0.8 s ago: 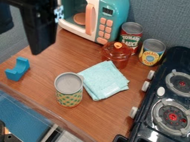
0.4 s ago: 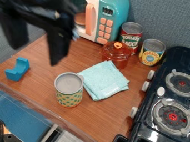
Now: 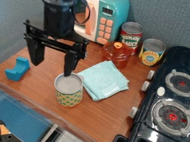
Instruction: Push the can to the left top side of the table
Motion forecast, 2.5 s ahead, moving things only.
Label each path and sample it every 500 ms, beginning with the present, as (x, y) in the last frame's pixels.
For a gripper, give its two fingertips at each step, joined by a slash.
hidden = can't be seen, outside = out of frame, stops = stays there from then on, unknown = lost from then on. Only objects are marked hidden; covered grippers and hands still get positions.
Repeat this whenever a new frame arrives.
yellow can with green pattern: (69, 90) (69, 90) (69, 90) (68, 88) (64, 78) (59, 69)
black robot gripper: (37, 65)/(67, 76) (40, 83)/(67, 90) (47, 101)/(75, 106) (53, 112)/(80, 115) (51, 97)/(76, 98) (48, 83)/(72, 81)

